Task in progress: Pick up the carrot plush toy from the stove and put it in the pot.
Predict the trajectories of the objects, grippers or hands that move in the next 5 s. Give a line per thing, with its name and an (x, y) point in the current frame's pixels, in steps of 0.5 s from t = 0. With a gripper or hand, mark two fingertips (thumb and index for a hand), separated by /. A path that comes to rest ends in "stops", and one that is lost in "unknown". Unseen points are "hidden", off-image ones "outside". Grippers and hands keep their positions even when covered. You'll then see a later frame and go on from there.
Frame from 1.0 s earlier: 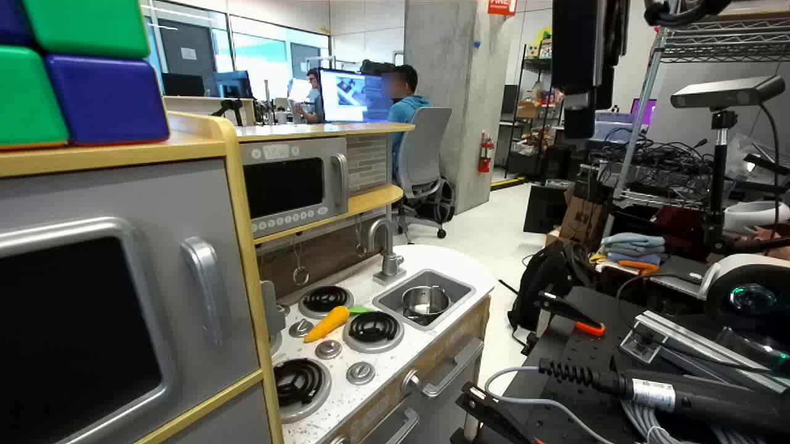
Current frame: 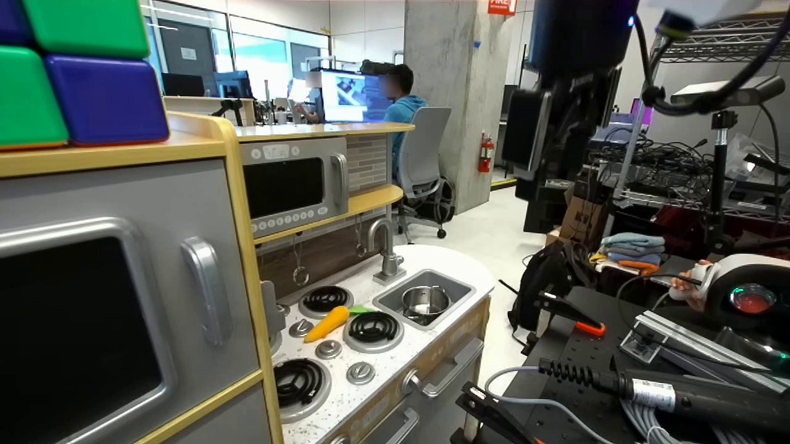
human hand: (691, 271)/(674, 282) (709, 211)/(699, 217) (754, 190)/(737, 203) (673, 222)/(658, 229) (678, 226)/(661, 231) (637, 210)/(623, 218) outside (644, 223)/(628, 229) (604, 249)/(589, 253) (651, 231)/(636, 231) (695, 222)/(681, 218)
gripper: (569, 167)/(528, 195) (553, 193)/(506, 220) (554, 198)/(502, 220) (573, 248)/(517, 263) (556, 292)/(508, 313) (553, 291)/(506, 312) (553, 292)/(506, 312) (504, 277)/(462, 288) (441, 251)/(400, 253) (399, 258)/(358, 259) (395, 275)/(355, 276)

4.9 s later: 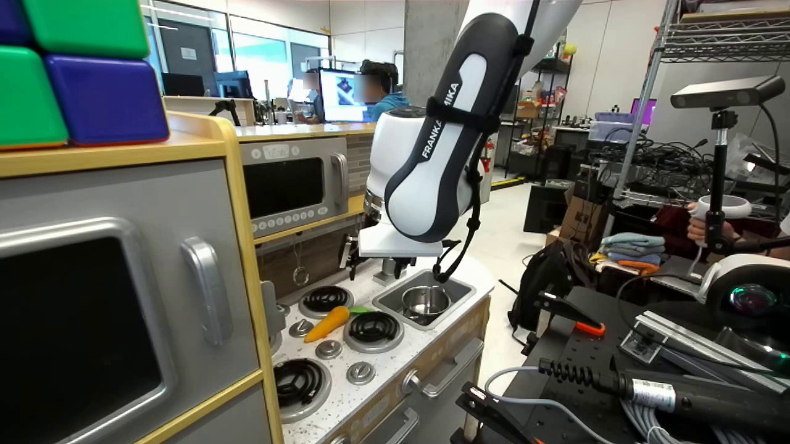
orange carrot plush toy: (332, 322) (332, 322) (332, 322) (332, 322) (332, 322) (332, 321) (366, 300) (409, 286) (417, 291) (424, 304) (420, 305)
human hand: (704, 215)/(689, 212) (671, 242)/(656, 237) (635, 267)/(620, 266) (636, 275)/(623, 277) (639, 277)/(627, 282) (675, 244)/(662, 249) (707, 229)/(693, 235) (708, 242)/(694, 246) (715, 242)/(701, 247) (736, 221)/(722, 226) (755, 183)/(737, 190)
gripper: (395, 275)/(354, 277) (391, 282)/(351, 277) (364, 297)/(325, 285) (358, 313)/(322, 301) (346, 325)/(319, 314) (334, 323)/(326, 320) (359, 304)/(356, 303) (411, 287)/(407, 286) (419, 291)/(415, 290) (432, 290)/(413, 285) (446, 277)/(411, 271)

